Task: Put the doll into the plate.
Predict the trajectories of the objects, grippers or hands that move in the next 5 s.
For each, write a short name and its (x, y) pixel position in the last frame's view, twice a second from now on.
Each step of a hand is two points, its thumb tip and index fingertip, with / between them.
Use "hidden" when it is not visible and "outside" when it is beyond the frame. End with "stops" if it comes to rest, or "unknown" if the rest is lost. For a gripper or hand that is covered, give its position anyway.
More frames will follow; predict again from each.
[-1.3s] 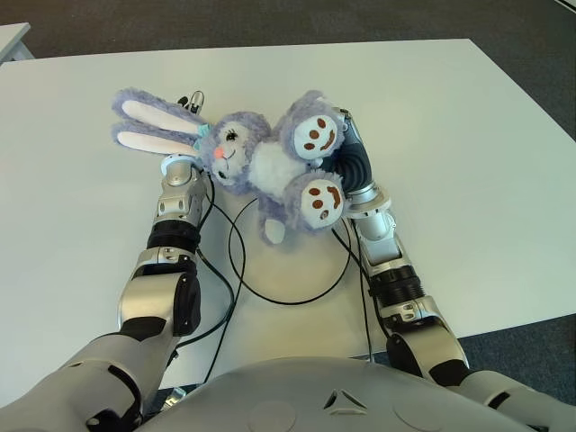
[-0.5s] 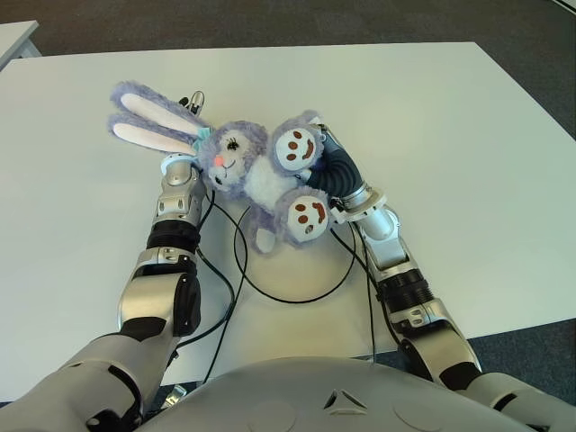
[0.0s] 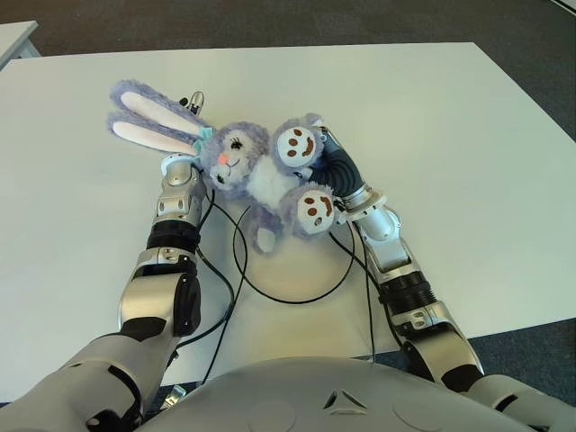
right robot hand: (288, 167)/(284, 131) (288, 166)/(285, 131) (289, 164)/(287, 130) (289, 163)/(288, 129) (288, 163)/(283, 127) (289, 162)/(282, 127) (290, 165)/(270, 131) (280, 169)/(267, 133) (280, 186)/(263, 118) (282, 189)/(268, 94) (287, 192)/(273, 89)

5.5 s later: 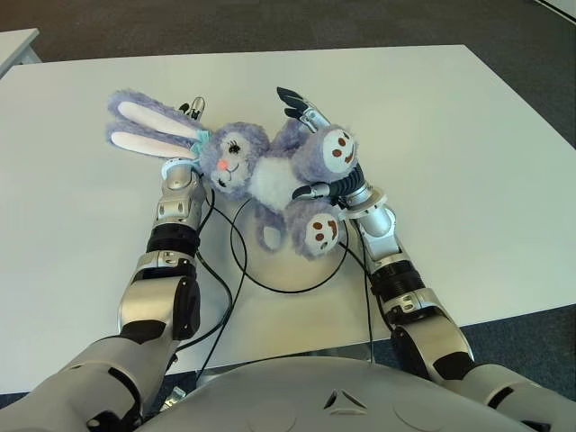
purple plush rabbit doll: (254, 174) (255, 170) (255, 165) (256, 162) (257, 158) (258, 155) (258, 154) (259, 154) (260, 154) (261, 158) (264, 169)
right robot hand: (292, 196)/(276, 88) (300, 176)/(286, 79) (309, 156)/(297, 70) (314, 142)/(305, 66) (316, 130)/(311, 65) (318, 118)/(312, 63) (317, 113)/(311, 61) (312, 118)/(304, 74) (305, 125)/(296, 91) (301, 136)/(290, 111) (299, 151)/(288, 135)

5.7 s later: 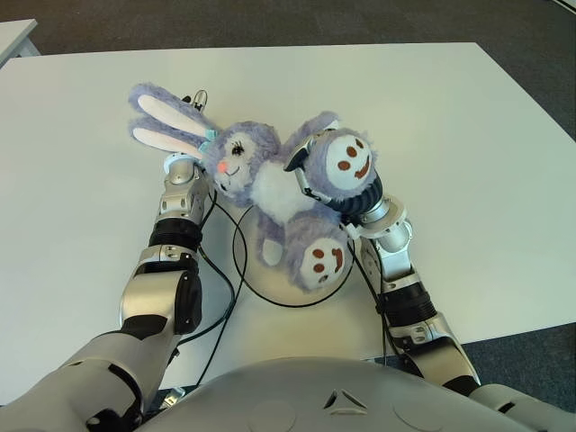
purple plush rabbit doll: (268, 184) (269, 197) (269, 201) (265, 201) (260, 205) (256, 209) (255, 209) (255, 207) (255, 205) (255, 201) (257, 197)
right robot hand: (297, 173)/(284, 169) (296, 194)/(284, 195) (295, 200)/(283, 202) (289, 197)/(276, 200) (281, 226)/(256, 194) (309, 260)/(253, 180) (312, 254)/(238, 177) (311, 248)/(241, 173) (311, 238)/(245, 166) (314, 222)/(250, 157) (321, 210)/(262, 139)

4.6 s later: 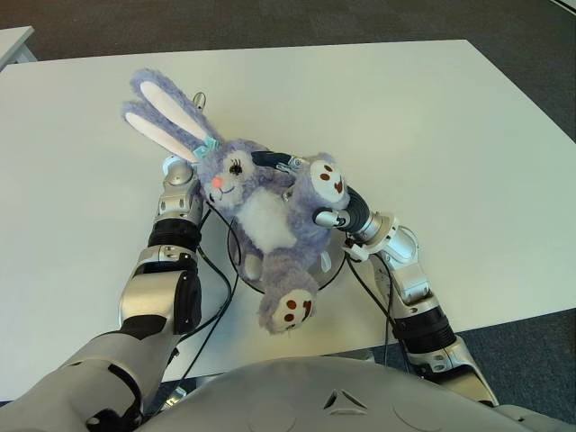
purple plush rabbit doll: (256, 201) (258, 196) (260, 191) (261, 190) (261, 190) (261, 190) (261, 190) (262, 191) (260, 201) (259, 206) (259, 206)
right robot hand: (314, 219)/(251, 156) (323, 208)/(264, 135) (331, 198)/(277, 113) (334, 191)/(284, 98) (338, 183)/(291, 82) (339, 181)/(295, 77) (339, 176)/(307, 65) (341, 171)/(324, 57) (347, 161)/(336, 46) (369, 139)/(354, 33) (404, 113)/(373, 20)

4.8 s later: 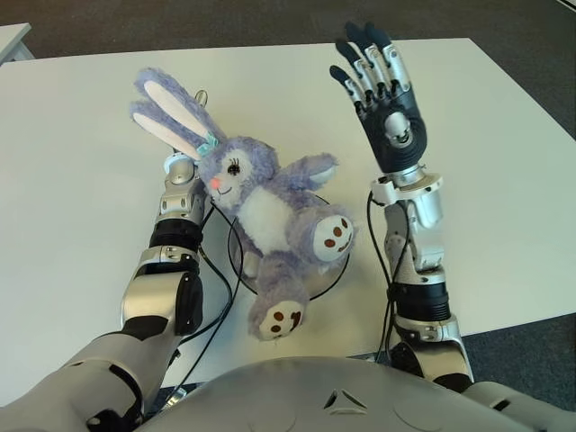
right robot hand: (390, 124)/(367, 23) (425, 95)/(382, 15) (437, 81)/(384, 14) (384, 69)/(364, 17) (357, 87)/(357, 37) (342, 86)/(354, 41) (339, 85)/(354, 52) (341, 89)/(357, 62) (344, 93)/(361, 72) (343, 101)/(361, 87) (342, 106)/(361, 91)

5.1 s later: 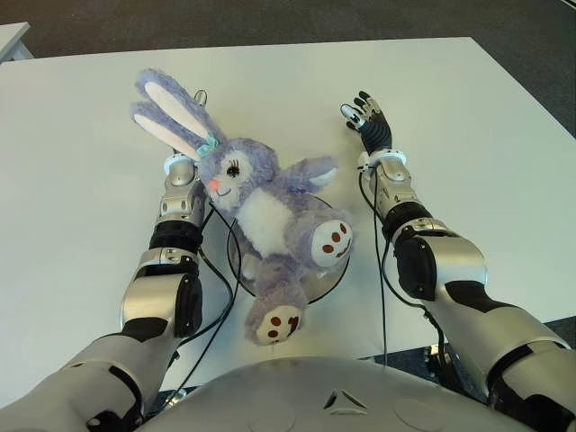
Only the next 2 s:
right robot hand: (342, 106)/(361, 92) (335, 112)/(359, 93) (332, 116)/(358, 94) (328, 122)/(355, 95) (324, 126)/(349, 92)

